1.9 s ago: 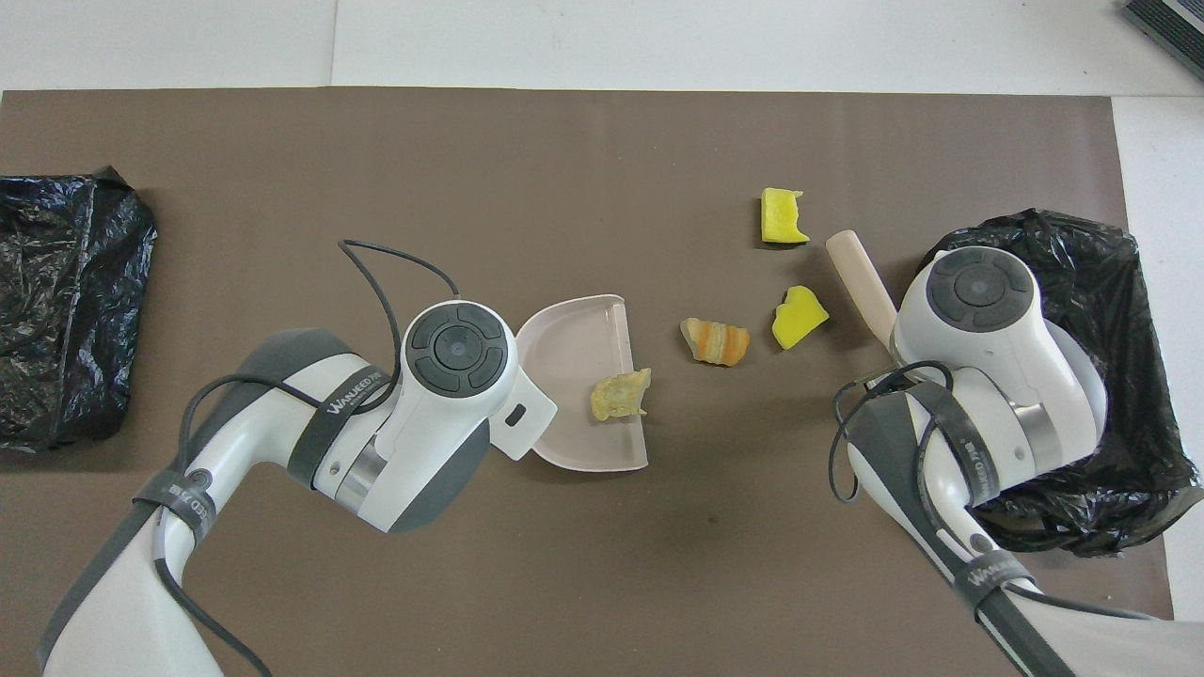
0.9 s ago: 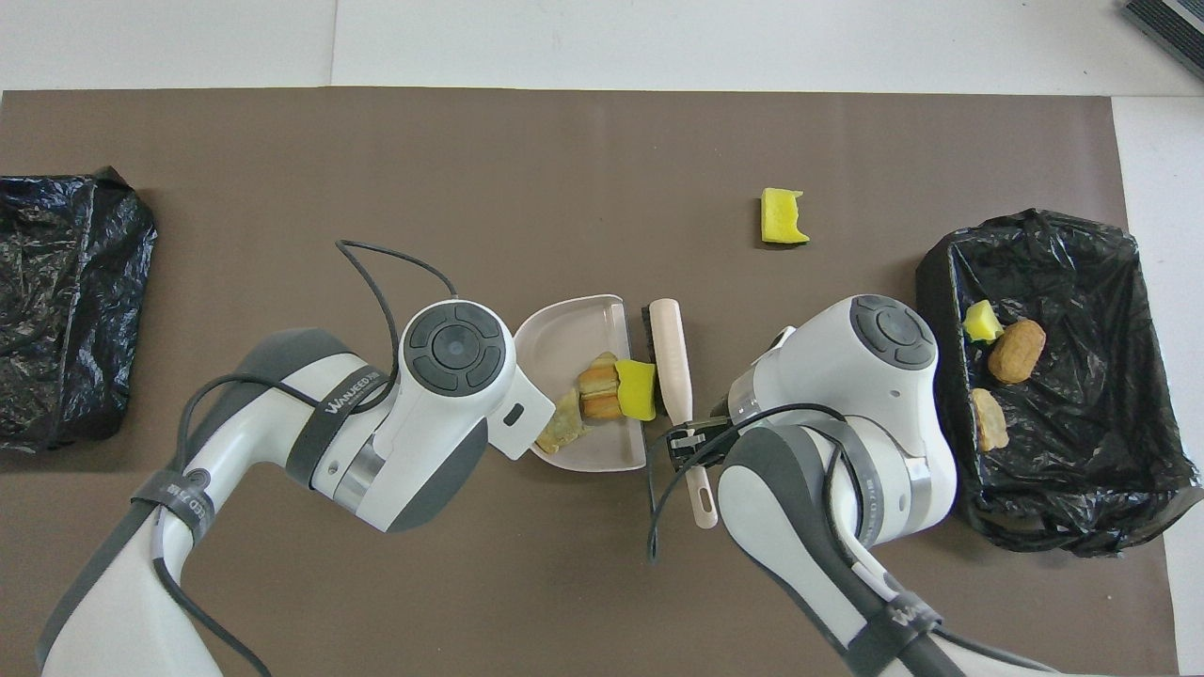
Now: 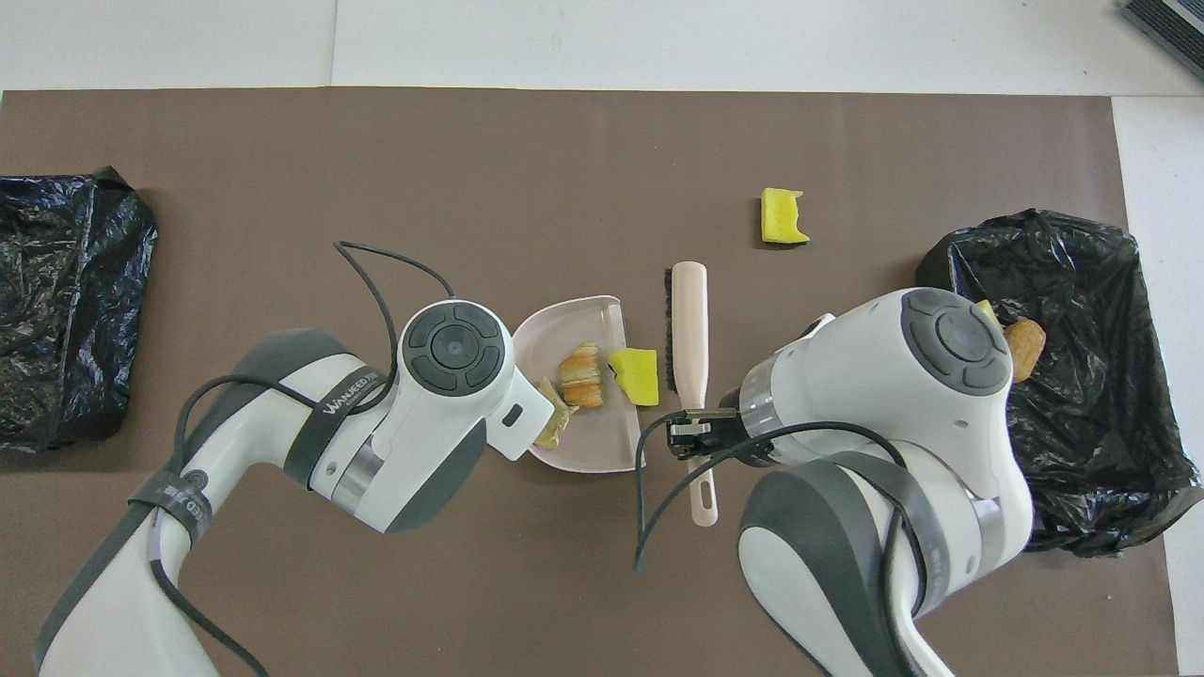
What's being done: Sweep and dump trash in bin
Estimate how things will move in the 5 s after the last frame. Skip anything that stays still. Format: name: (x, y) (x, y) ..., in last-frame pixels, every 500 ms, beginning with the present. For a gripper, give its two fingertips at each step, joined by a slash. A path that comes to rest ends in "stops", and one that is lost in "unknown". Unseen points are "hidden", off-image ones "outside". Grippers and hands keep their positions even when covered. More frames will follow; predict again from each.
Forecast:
beige dustpan: (563, 385) (559, 382) (557, 378) (557, 378) (557, 378) (553, 378) (535, 375) (531, 378) (532, 376) (512, 378) (460, 364)
beige hand brush: (692, 385) (857, 297) (856, 239) (806, 287) (686, 368) (637, 391) (679, 399) (687, 399) (665, 408) (646, 417) (673, 424)
yellow sponge piece: (636, 374) (632, 369) (628, 363) (628, 363) (623, 367) (573, 383) (565, 388) (564, 393) (561, 395) (531, 401) (482, 386)
notched yellow sponge piece: (783, 216) (783, 216) (783, 216) (753, 235) (634, 313) (586, 331) (608, 341) (609, 348) (599, 353) (567, 358) (528, 340)
striped croissant piece: (581, 374) (576, 367) (572, 361) (572, 361) (572, 361) (546, 348) (544, 343) (547, 346) (551, 344) (526, 348) (477, 332)
pale pastry scrap: (549, 414) (547, 410) (546, 408) (546, 408) (546, 408) (536, 401) (515, 392) (511, 393) (510, 386) (486, 389) (436, 380)
robot's left gripper: (469, 409)/(466, 386) (467, 411)/(462, 388) (466, 413)/(460, 391) (466, 414)/(459, 391) (466, 413)/(459, 391) (464, 412)/(458, 389) (443, 389)/(441, 365) (442, 387)/(443, 363) (441, 370)/(445, 347) (424, 372)/(429, 349) (364, 366)/(367, 342)
robot's right gripper: (701, 452)/(680, 451) (896, 342)/(876, 350) (889, 274)/(873, 285) (835, 319)/(818, 327) (714, 404)/(698, 411) (662, 436)/(644, 441) (726, 446)/(706, 452) (759, 421)/(740, 428) (694, 450)/(676, 456) (668, 464)/(650, 470) (705, 473)/(685, 479)

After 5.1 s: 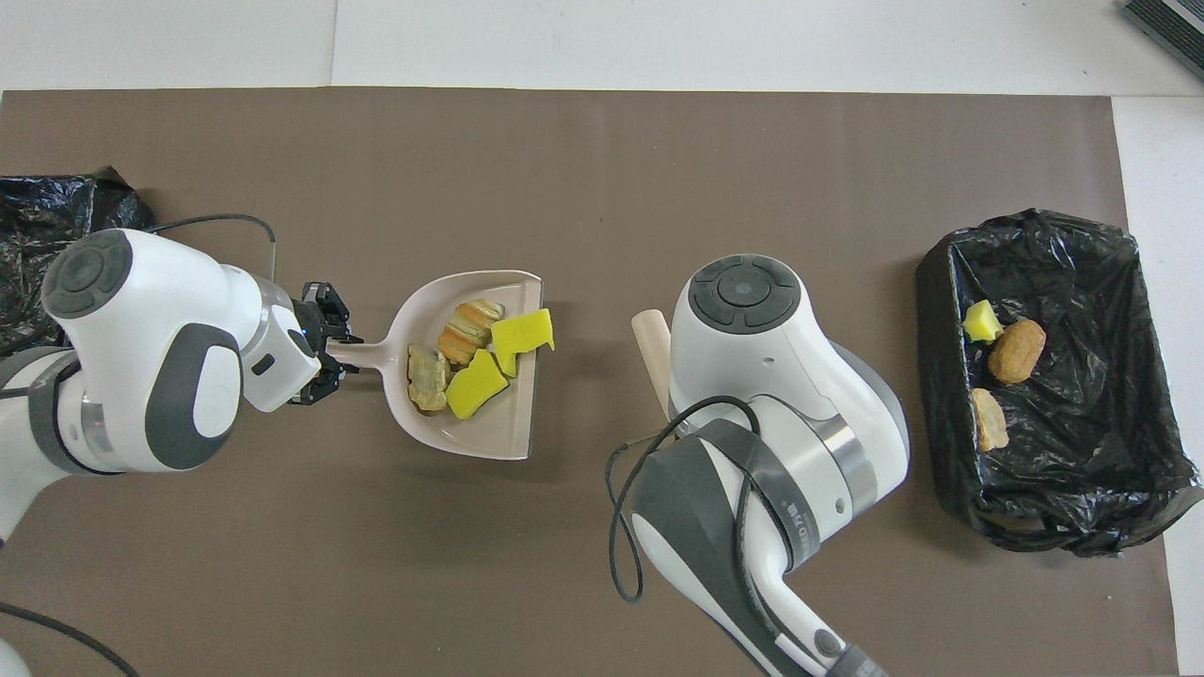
beige dustpan: (451, 361) (277, 327) (102, 338) (2, 372) hidden hidden hidden hidden (127, 270) (347, 251) (493, 257)
beige hand brush: (677, 425) (668, 455) (596, 495) (553, 528) (546, 538) (542, 540) (540, 542) stops
yellow sponge piece: (474, 384) (313, 346) hidden hidden hidden hidden (3, 379) stops
notched yellow sponge piece: (521, 337) (337, 280) hidden hidden hidden hidden (9, 291) (19, 290) hidden hidden (19, 290)
striped croissant piece: (468, 329) (294, 290) hidden hidden hidden hidden hidden hidden hidden hidden hidden
pale pastry scrap: (427, 378) (264, 352) hidden hidden hidden hidden hidden hidden hidden hidden hidden
robot's left gripper: (352, 365)/(355, 342) (169, 356)/(169, 330) outside outside outside outside outside outside outside (309, 316)/(289, 300) (489, 325)/(465, 321)
robot's right gripper: (716, 475)/(696, 481) (700, 511)/(677, 514) (597, 563)/(575, 564) (566, 577)/(545, 576) (554, 597)/(534, 597) (556, 593)/(536, 593) (565, 593)/(528, 593) (596, 564)/(523, 564) (674, 436)/(603, 439) (794, 315)/(720, 321) (930, 266)/(839, 269)

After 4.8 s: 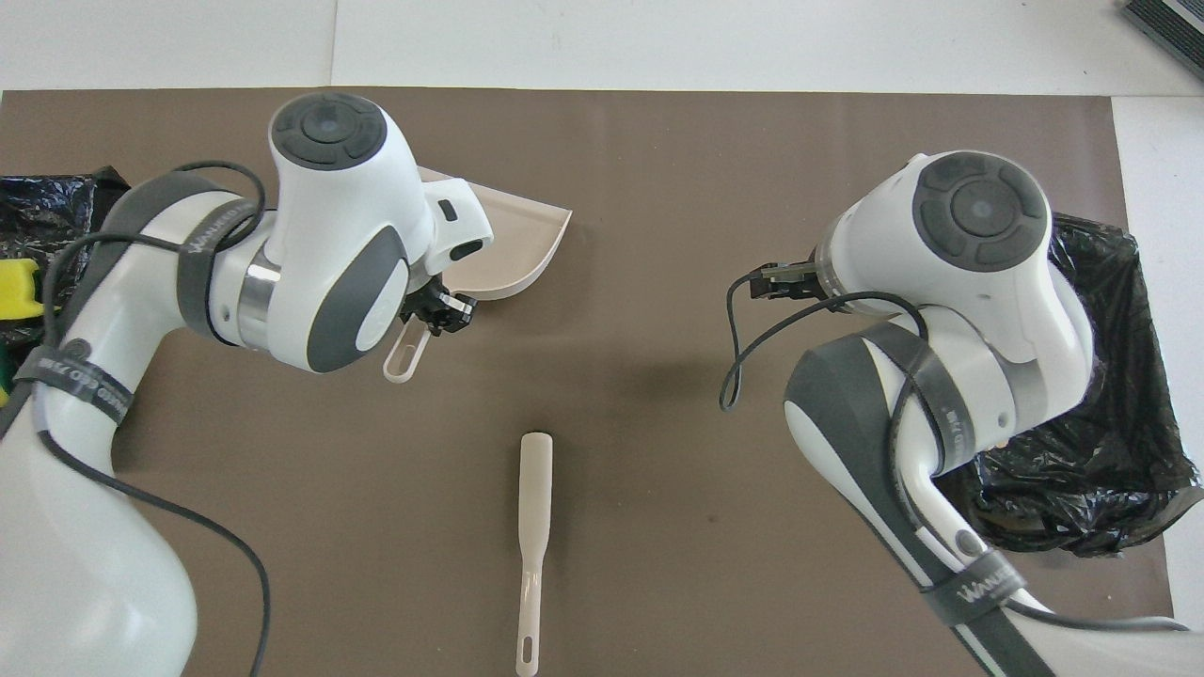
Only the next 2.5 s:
beige dustpan: (470, 250) (527, 267) stops
robot's left gripper: (438, 325)/(414, 317) (530, 332)/(506, 331) (548, 323)/(500, 321) (399, 308)/(320, 302) (221, 337)/(128, 319) (132, 348)/(18, 325)
robot's right gripper: (855, 284)/(774, 288) (1077, 268)/(969, 265) outside/(1138, 340) outside/(1121, 348) stops

